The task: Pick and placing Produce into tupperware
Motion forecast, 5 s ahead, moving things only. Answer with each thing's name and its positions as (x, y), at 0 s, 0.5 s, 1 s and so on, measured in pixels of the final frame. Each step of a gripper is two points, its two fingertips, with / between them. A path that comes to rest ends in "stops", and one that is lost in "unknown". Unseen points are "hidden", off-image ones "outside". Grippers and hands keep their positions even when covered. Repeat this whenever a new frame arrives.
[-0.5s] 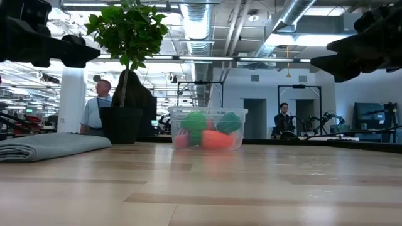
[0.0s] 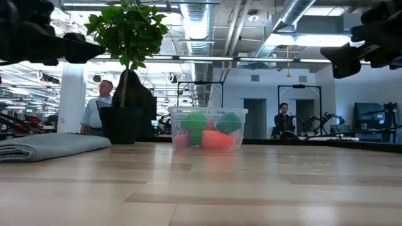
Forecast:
robot's left gripper: (103, 49)/(82, 48) (103, 52)/(82, 50) (103, 51)/(77, 45) (104, 47)/(85, 39) (100, 43)/(78, 38) (98, 42)/(72, 37) (98, 43)/(71, 37) (98, 43)/(71, 37) (97, 43)/(70, 36) (95, 42)/(66, 36) (95, 42)/(66, 35)
robot's right gripper: (353, 32)/(321, 52) (353, 31)/(321, 53) (353, 32)/(321, 54) (350, 35)/(319, 56) (353, 34)/(321, 55) (386, 27)/(337, 50) (376, 26)/(332, 48) (372, 27)/(329, 46) (332, 62)/(309, 75) (316, 73)/(304, 82) (324, 52)/(308, 62)

